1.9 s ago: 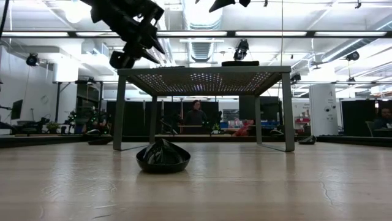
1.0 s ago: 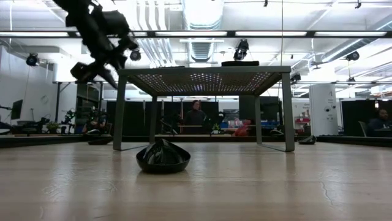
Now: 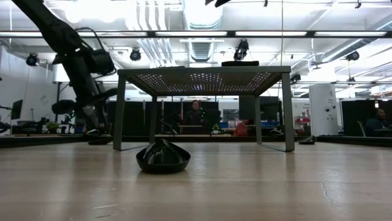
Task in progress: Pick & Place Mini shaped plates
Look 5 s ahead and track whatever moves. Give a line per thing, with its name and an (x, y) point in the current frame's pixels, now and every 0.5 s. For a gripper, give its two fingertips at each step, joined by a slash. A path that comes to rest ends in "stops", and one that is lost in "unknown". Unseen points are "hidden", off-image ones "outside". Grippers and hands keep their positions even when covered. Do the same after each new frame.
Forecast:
black leaf-shaped mini plate: (100, 142) (100, 142) (100, 142) (102, 142) (105, 141) (108, 141) (110, 140) (112, 137) (113, 134) (115, 105) (128, 61)
robot's left gripper: (98, 124)/(105, 122) (97, 130)/(104, 128) (97, 132)/(103, 131) (97, 134)/(103, 133) (99, 136)/(100, 136) (102, 128)/(102, 128) (107, 127)/(111, 125) (102, 136)/(109, 134) (107, 137)/(108, 137) (112, 110)/(112, 110) (122, 63)/(122, 63)
robot's right gripper: (206, 6)/(215, 7) (206, 6)/(215, 7) (206, 6)/(216, 8) (206, 6)/(216, 7) (206, 6)/(216, 7) (206, 6)/(216, 8) (205, 6)/(215, 8) (206, 6)/(215, 8) (206, 7)/(215, 8) (206, 7)/(215, 8) (210, 12)/(219, 14)

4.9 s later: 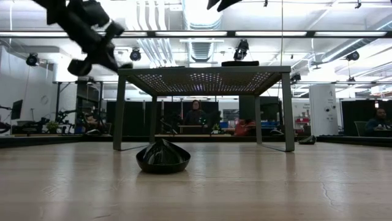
black leaf-shaped mini plate: (126, 67) (138, 38) (147, 45) (162, 50) (180, 54) (192, 57) (194, 61) (194, 66) stops
robot's left gripper: (119, 72)/(119, 72) (132, 45)/(132, 45) (133, 47)/(133, 47) (155, 47)/(155, 47) (173, 54)/(173, 54) (183, 59)/(183, 59) (183, 66)/(183, 66) (183, 69)/(183, 68) (185, 64)/(187, 61) (175, 36)/(176, 31) (156, 1)/outside
robot's right gripper: (208, 9)/(217, 11) (212, 14)/(222, 17) (210, 11)/(220, 14) (213, 13)/(223, 16) (218, 11)/(228, 14) outside outside outside outside outside outside

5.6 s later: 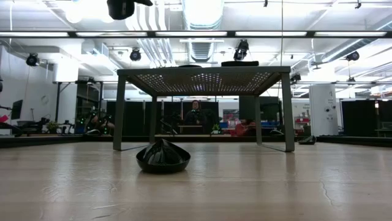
black oblong mini plate: hidden hidden hidden hidden hidden hidden hidden (336, 52) (241, 6) hidden hidden
robot's left gripper: (150, 3)/outside (151, 3)/outside (152, 1)/outside outside outside outside outside outside outside outside outside
robot's right gripper: outside outside outside outside outside outside outside (360, 48)/(360, 48) (260, 8)/(260, 8) outside outside

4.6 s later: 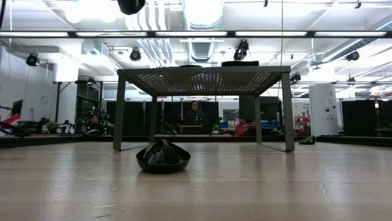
black oblong mini plate: hidden hidden hidden hidden hidden (188, 3) (185, 36) (184, 53) (184, 59) (184, 64) (184, 66)
robot's left gripper: outside outside outside outside outside (187, 9)/(187, 9) (182, 44)/(182, 44) (186, 58)/(186, 58) (186, 64)/(186, 64) (185, 66)/(187, 63) (187, 31)/(191, 26)

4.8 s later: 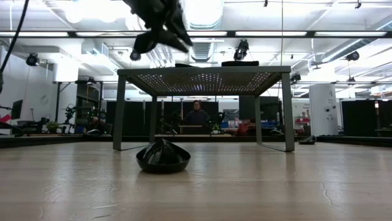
black teardrop mini plate: (307, 141) (307, 141) (307, 141) (307, 141) (307, 141) (307, 141) (307, 141) (306, 140) (307, 139) (303, 134) (290, 107)
robot's left gripper: (185, 52)/(189, 47) (183, 7)/(185, 0) outside outside outside outside stops
robot's right gripper: outside outside/(297, 8) (305, 52)/(320, 60) (314, 100)/(327, 109) (318, 119)/(328, 130) (317, 124)/(328, 133) (306, 131)/(318, 139) (311, 137)/(320, 142) (316, 143)/(317, 144) (311, 142)/(311, 142) (300, 112)/(300, 112)

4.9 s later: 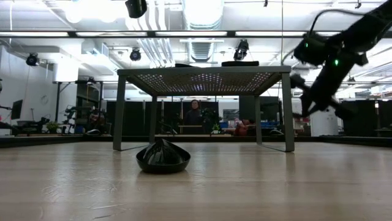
black teardrop mini plate: (295, 115) (271, 74) (244, 38) (209, 27) (186, 29) (189, 46) (189, 56) (188, 58) (186, 62) stops
robot's right gripper: (303, 120)/(303, 120) (281, 80)/(281, 80) (248, 43)/(248, 43) (212, 29)/(213, 29) (198, 36)/(198, 36) (201, 50)/(201, 50) (202, 60)/(202, 60) (202, 63)/(202, 63) (197, 63)/(202, 65) (187, 47)/(199, 52) outside/(171, 7)

